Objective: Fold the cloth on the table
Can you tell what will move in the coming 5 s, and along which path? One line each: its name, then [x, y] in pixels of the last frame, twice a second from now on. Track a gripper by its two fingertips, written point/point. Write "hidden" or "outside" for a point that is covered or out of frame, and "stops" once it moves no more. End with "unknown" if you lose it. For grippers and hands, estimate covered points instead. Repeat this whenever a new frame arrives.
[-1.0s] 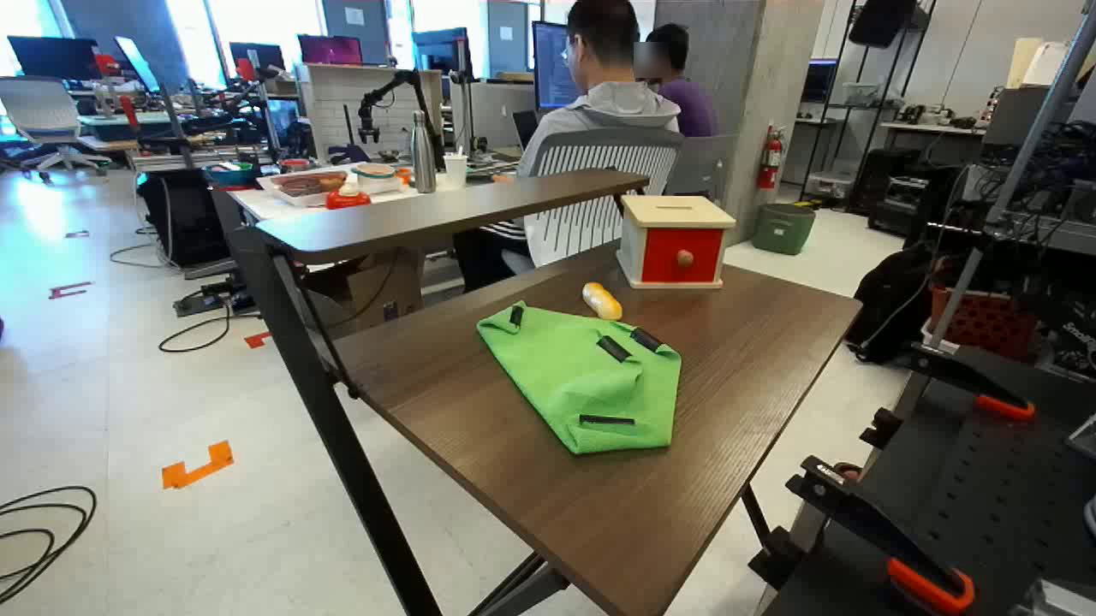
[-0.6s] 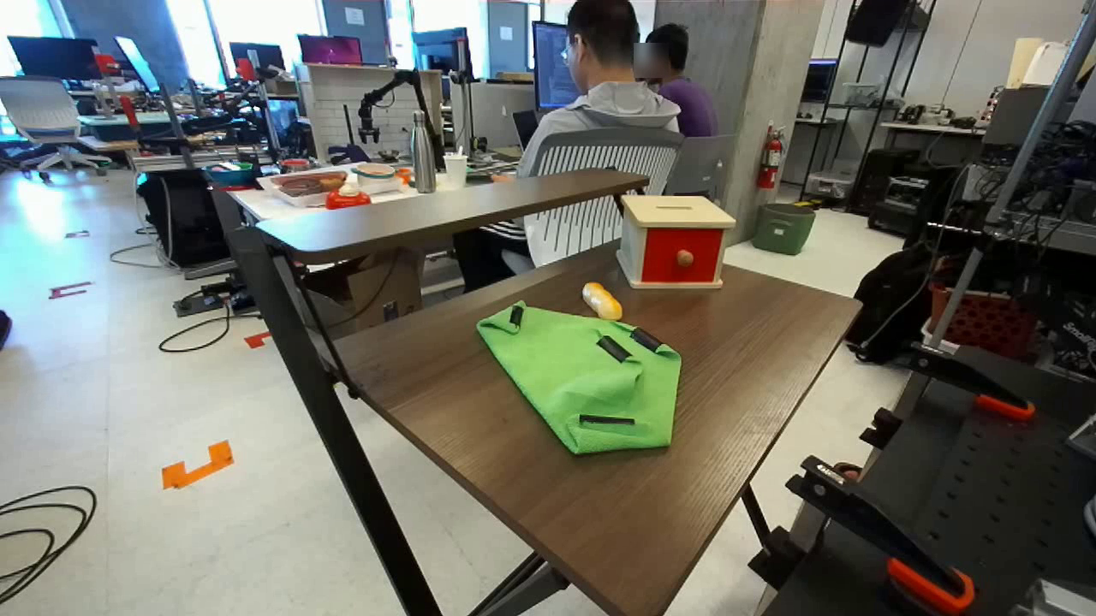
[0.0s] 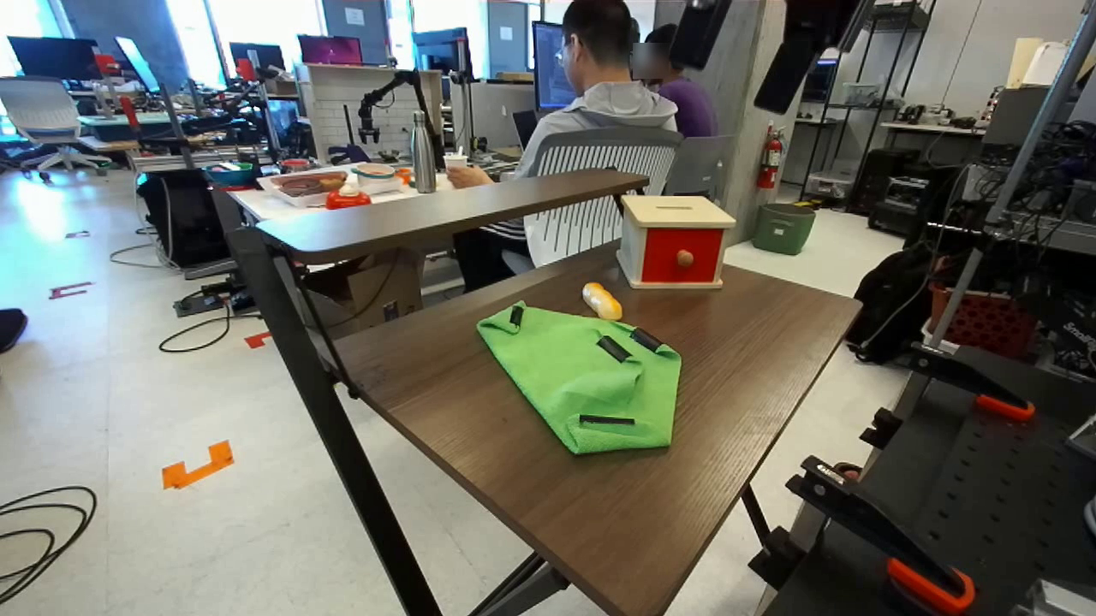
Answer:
green cloth: [587, 373] [587, 373] [587, 373] [587, 373] [586, 374] [584, 382] [586, 402] [569, 409] [535, 373] [540, 344] [566, 358]
gripper: [769, 105]/[691, 65] [771, 258]/[731, 274] [761, 328]/[748, 380] [705, 372]/[690, 431] [669, 419]/[654, 489] [626, 444]/[618, 479] [620, 484]/[620, 487] [559, 461]/[558, 463] [512, 297]/[510, 298] [554, 261]/[552, 262] [602, 305]/[600, 305]

